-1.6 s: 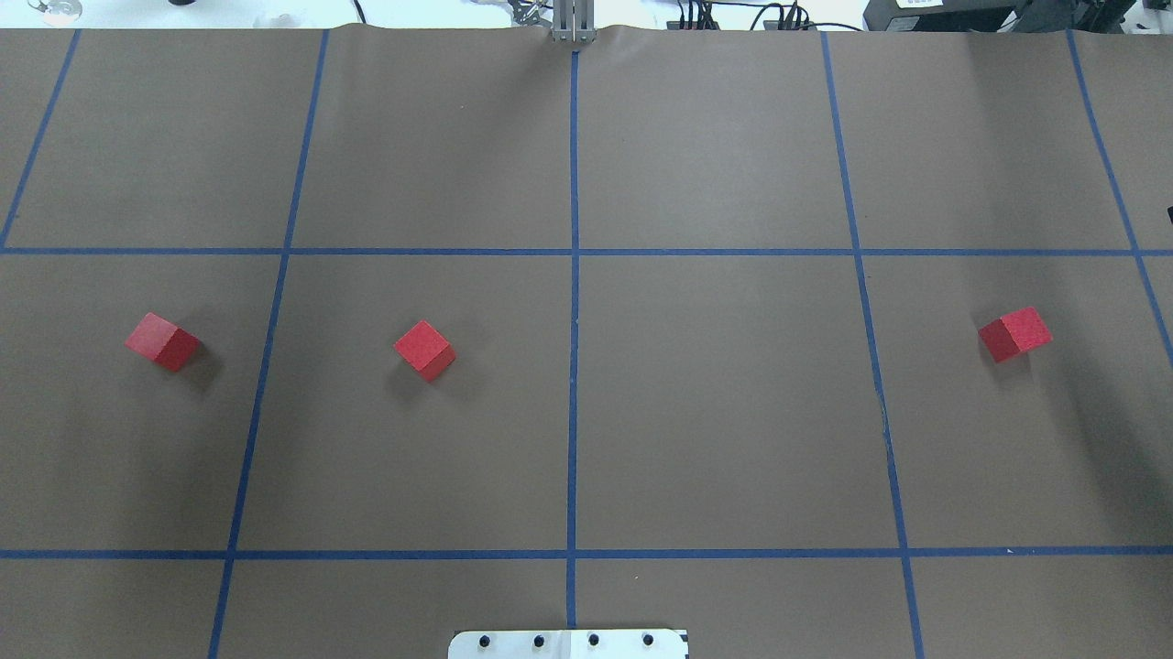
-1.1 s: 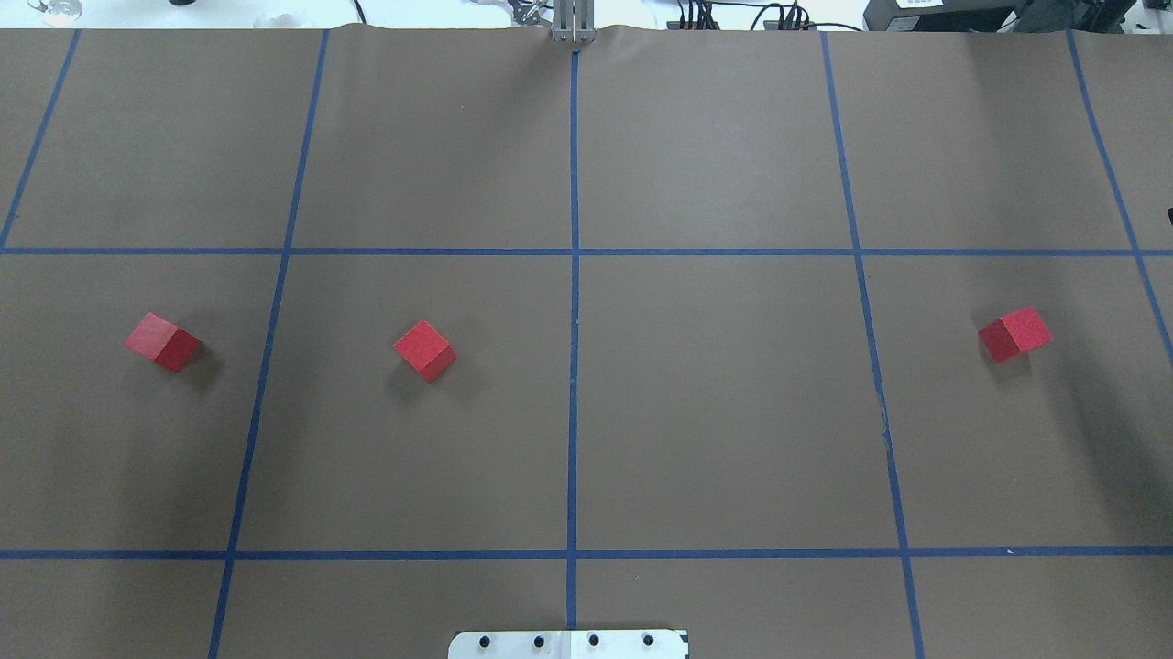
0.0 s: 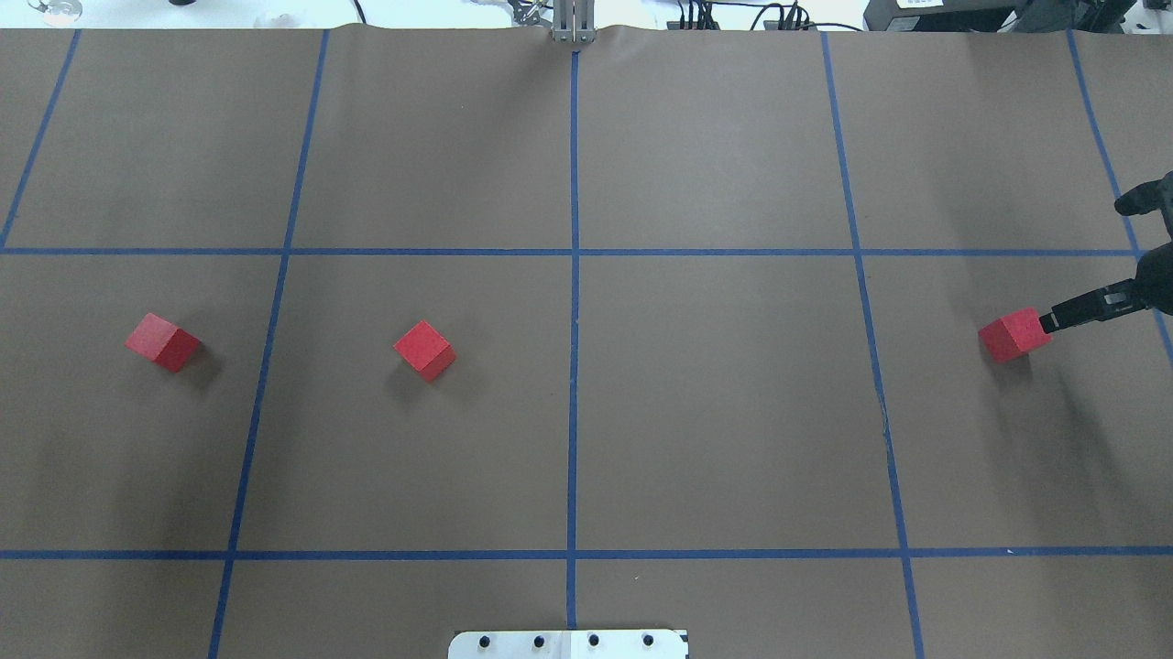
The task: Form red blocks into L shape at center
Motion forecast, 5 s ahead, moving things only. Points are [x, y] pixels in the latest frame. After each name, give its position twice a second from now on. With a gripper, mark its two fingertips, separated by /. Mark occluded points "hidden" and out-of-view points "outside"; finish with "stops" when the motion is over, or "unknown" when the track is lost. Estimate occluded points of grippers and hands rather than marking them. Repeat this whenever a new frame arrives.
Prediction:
red cube: [1014, 335] [1014, 335] [1006, 333] [915, 307] [809, 290] [637, 316] [592, 335] [585, 354] [575, 359] stops
robot's right gripper: [1045, 325]/[1102, 310] [1004, 342]/[1059, 323] [996, 342]/[1038, 328] [974, 311]/[1006, 305] [785, 282]/[820, 285] [614, 308]/[653, 314] [574, 326]/[613, 334] [567, 348]/[605, 355] [559, 355]/[598, 360] [539, 349]/[606, 358] [606, 314]/[678, 325]

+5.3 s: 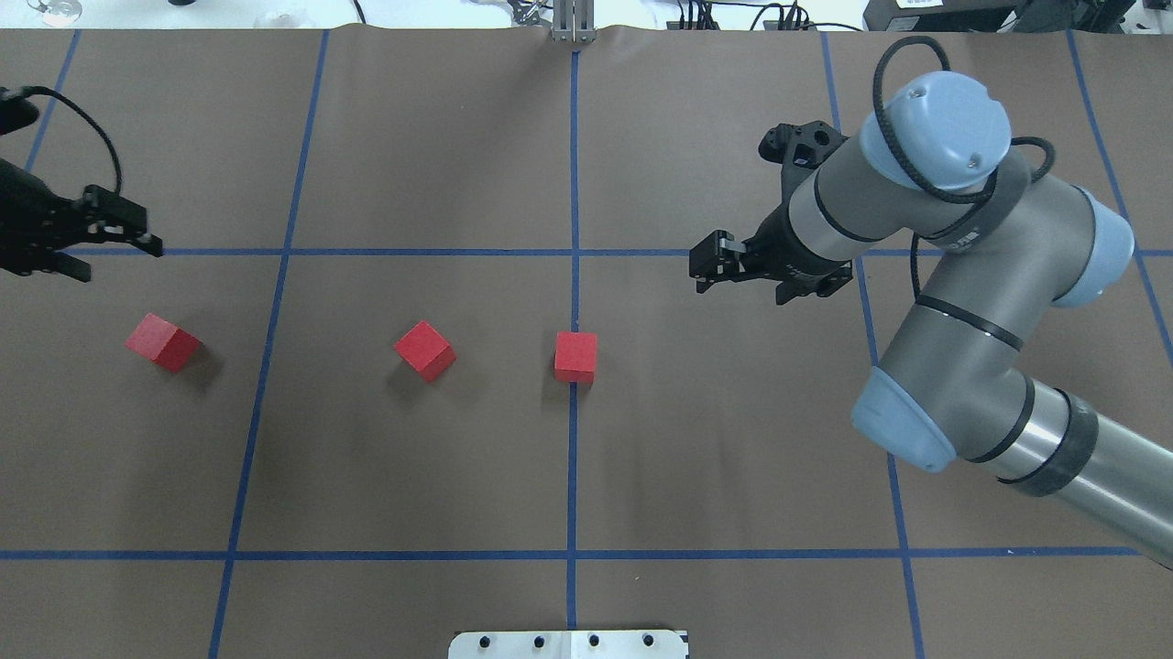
red cube: [425, 350] [425, 350] [425, 350] [425, 350] [425, 350] [425, 350] [427, 350] [470, 294] [535, 258] [569, 272] [581, 302]
robot's left gripper: [95, 275]/[163, 253] [284, 329]/[342, 283] [376, 364]/[428, 314] [394, 381]/[445, 333] [406, 378]/[454, 333] [402, 369]/[444, 329] [410, 359]/[439, 332] [453, 296]/[489, 279] [522, 248]/[560, 246] [553, 265]/[591, 268] [565, 296]/[603, 299]
robot's right gripper: [703, 286]/[775, 296] [759, 278]/[830, 284] [767, 282]/[837, 287] [767, 283]/[837, 288] [768, 283]/[838, 288] [768, 283]/[839, 289] [768, 284]/[839, 289] [767, 279]/[838, 284] stops

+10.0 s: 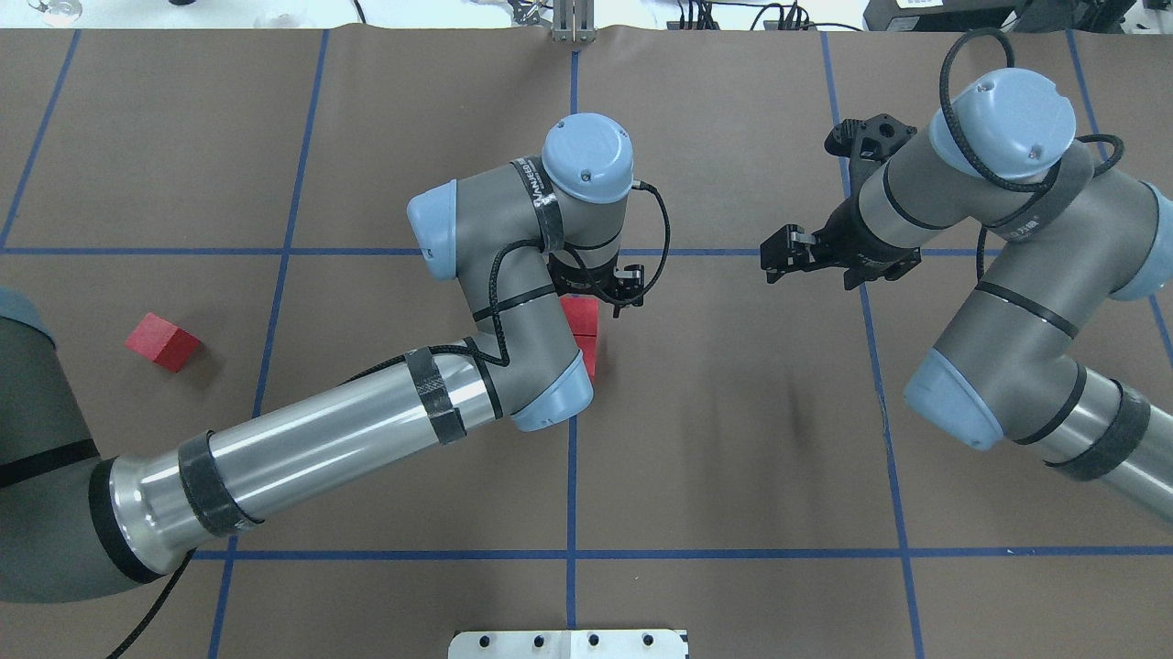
red cube: [163, 342] [163, 342] hidden hidden [163, 342] [163, 342] [163, 342] [163, 342] [175, 336] [205, 312] [279, 297]
robot's left gripper: [547, 306]/[613, 312] [485, 282]/[554, 285] [276, 299]/[348, 300] [110, 291]/[177, 317] [116, 297]/[174, 330] [132, 302]/[189, 332] [136, 310]/[191, 339] [143, 321]/[189, 345] [161, 322]/[193, 339] [173, 304]/[210, 315] [255, 291]/[297, 281]

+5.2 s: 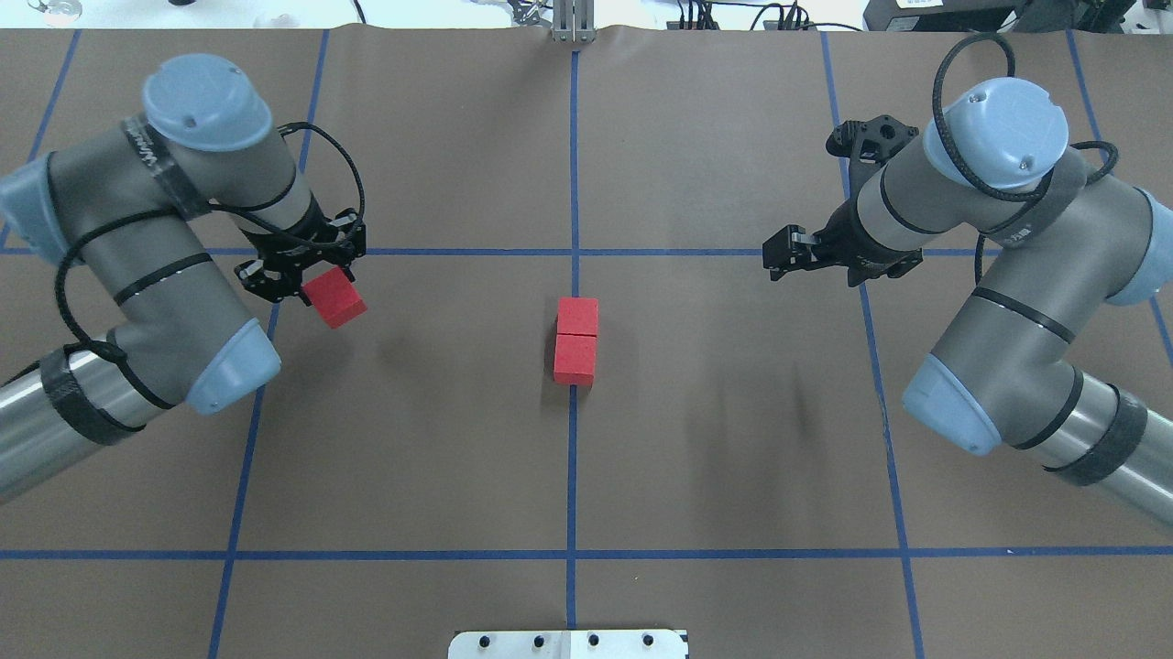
red cube: [334, 297] [447, 289] [500, 297] [520, 307] [527, 309] [533, 311] [539, 313] [537, 315] [537, 317] stops
robot's left gripper: [314, 299]/[351, 279] [426, 296]/[447, 266] [485, 311]/[495, 277] [502, 323]/[511, 289] [514, 329]/[521, 294] [517, 333]/[522, 298] [524, 331]/[528, 296] [522, 332]/[526, 297] [522, 332]/[526, 298] [521, 339]/[527, 292] [523, 346]/[531, 286]

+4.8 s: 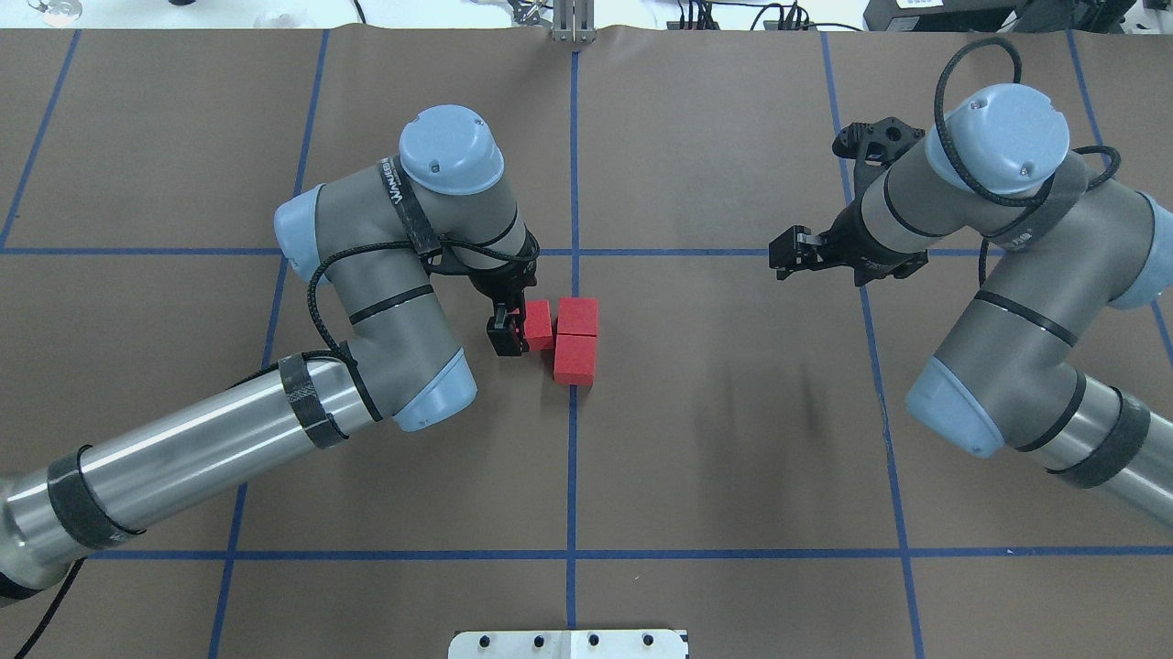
robot's left gripper: [521, 347]/[529, 287] [513, 345]/[522, 283] [479, 365]/[490, 304] [487, 389]/[499, 328] [491, 396]/[503, 335] [495, 398]/[508, 337] [496, 397]/[508, 336] [495, 396]/[508, 335] [497, 394]/[509, 332] stops

